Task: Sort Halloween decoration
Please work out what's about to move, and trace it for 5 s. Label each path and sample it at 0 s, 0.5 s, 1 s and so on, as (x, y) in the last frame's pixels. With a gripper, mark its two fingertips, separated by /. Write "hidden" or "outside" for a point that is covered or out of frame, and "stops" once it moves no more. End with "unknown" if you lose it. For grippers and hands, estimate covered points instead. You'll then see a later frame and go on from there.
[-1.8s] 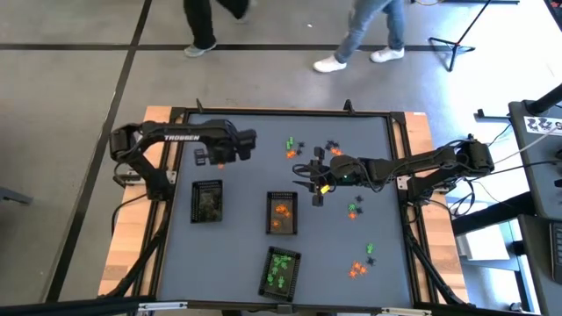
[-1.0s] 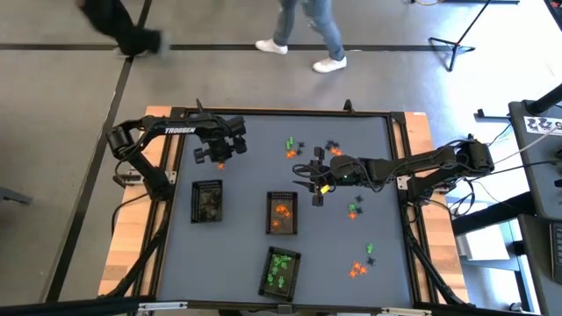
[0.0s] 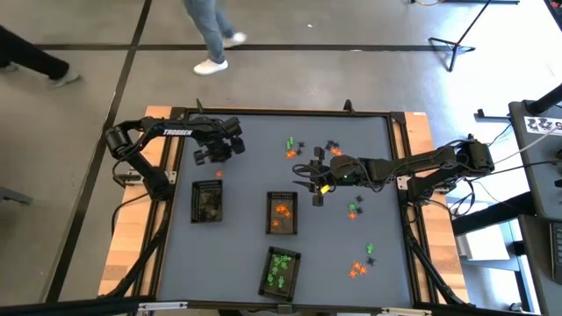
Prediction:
small orange pumpkin: (220, 174) (220, 174) hidden hidden (220, 174) (220, 174) (220, 175) (220, 176) (229, 179) (250, 186) (271, 193)
robot's left gripper: (223, 162)/(226, 161) (227, 164)/(227, 164) (216, 180)/(216, 180) (206, 193)/(209, 192) (205, 185)/(216, 184) (216, 165)/(225, 164) (216, 173)/(222, 172) (219, 177)/(223, 176) (223, 176)/(224, 176) (235, 174)/(235, 174) (273, 190)/(273, 190)

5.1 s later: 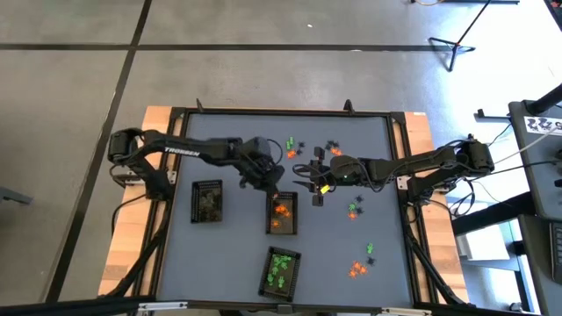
robot's left gripper: (277, 193)/(277, 193) (279, 199)/(279, 199) (276, 199)/(281, 198) (272, 194)/(279, 193) (272, 157)/(277, 159) (266, 142)/(269, 144) (261, 139)/(264, 142) (261, 138)/(264, 142) (257, 136)/(259, 141) (244, 143)/(245, 150) (242, 146)/(244, 152)
robot's right gripper: (293, 181)/(294, 172) (293, 181)/(294, 172) (293, 181)/(294, 172) (293, 181)/(294, 172) (293, 181)/(294, 172) (293, 181)/(294, 172) (291, 180)/(292, 171) (288, 177)/(289, 168) (294, 182)/(293, 172) (296, 184)/(295, 174) (319, 169)/(319, 159)

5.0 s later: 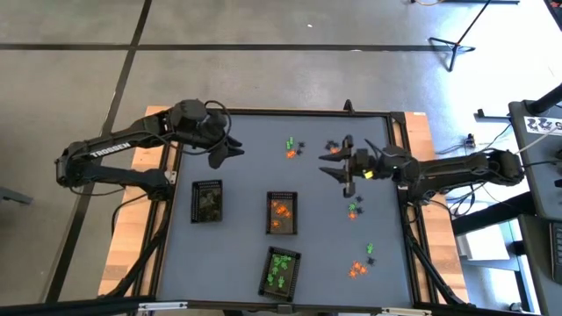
robot's left gripper: (242, 146)/(244, 152) (242, 144)/(245, 151) (242, 144)/(245, 150) (242, 131)/(246, 137) (246, 132)/(250, 141) (244, 143)/(247, 151) (240, 152)/(242, 160) (240, 146)/(242, 155) stops
robot's right gripper: (319, 169)/(319, 159) (325, 170)/(325, 161) (324, 166)/(325, 157) (328, 163)/(330, 154) (329, 160)/(331, 152) (329, 161)/(331, 153) (330, 157)/(333, 149) (343, 160)/(348, 153) (358, 184)/(362, 178) (360, 194)/(365, 189) (362, 199)/(366, 194)

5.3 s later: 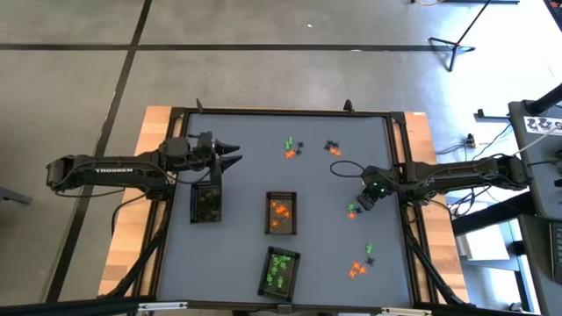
black toy spider: hidden hidden hidden hidden (349, 196) (339, 187) (316, 176) (292, 171) (283, 170) (281, 169) (279, 164)
robot's left gripper: (240, 148)/(242, 157) (240, 148)/(242, 156) (240, 148)/(242, 156) (240, 148)/(242, 156) (240, 148)/(242, 156) (240, 148)/(242, 156) (241, 149)/(243, 157) (248, 155)/(251, 161) (252, 161)/(255, 168) (262, 161)/(264, 168) (267, 159)/(268, 166)
robot's right gripper: (361, 198)/(365, 195) (359, 197)/(359, 196) (352, 191)/(352, 190) (356, 199)/(359, 196) (354, 198)/(354, 198) (343, 189)/(343, 189) (318, 175)/(318, 175) (296, 171)/(296, 171) (286, 170)/(286, 170) (285, 168)/(285, 168) (283, 163)/(283, 163)

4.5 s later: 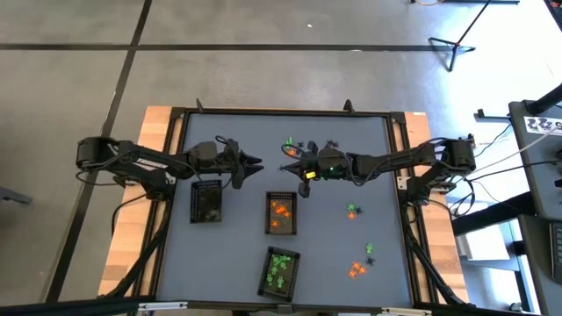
black toy spider: (281, 169) (279, 164) (276, 162) (273, 164) (270, 166) (269, 166) (269, 166) hidden hidden hidden (207, 205)
robot's left gripper: (262, 161)/(264, 168) (267, 159)/(268, 166) (268, 158)/(269, 165) (268, 160)/(269, 167) (267, 161)/(269, 168) (268, 163)/(268, 165) (266, 165)/(266, 165) (231, 167)/(231, 167) (203, 186)/(203, 186) (212, 196)/(212, 196) (213, 197)/(214, 202)
robot's right gripper: (285, 168)/(285, 168) (283, 163)/(283, 163) (280, 163)/(280, 163) (272, 165)/(272, 165) (272, 165)/(272, 165) (272, 166)/(272, 165) (273, 170)/(275, 162) (279, 172)/(282, 162) stops

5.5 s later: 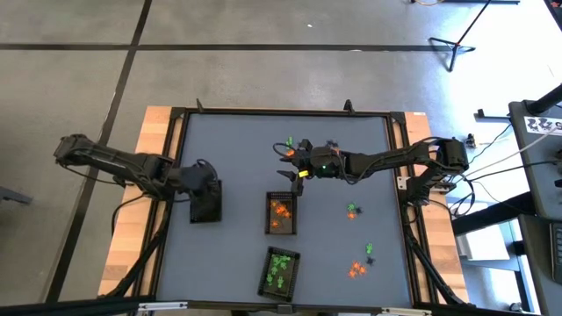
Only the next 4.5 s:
robot's left gripper: (218, 193)/(220, 198) (236, 172)/(236, 179) (237, 170)/(238, 177) (238, 174)/(238, 180) (238, 175)/(239, 182) (238, 173)/(239, 179) (236, 166)/(238, 172) stops
robot's right gripper: (277, 171)/(280, 160) (277, 171)/(281, 161) (279, 172)/(282, 162) (282, 171)/(285, 160) (290, 170)/(293, 160) (325, 149)/(331, 141) (338, 151)/(346, 144) (335, 141)/(344, 137) (326, 142)/(334, 138) (327, 143)/(329, 142)

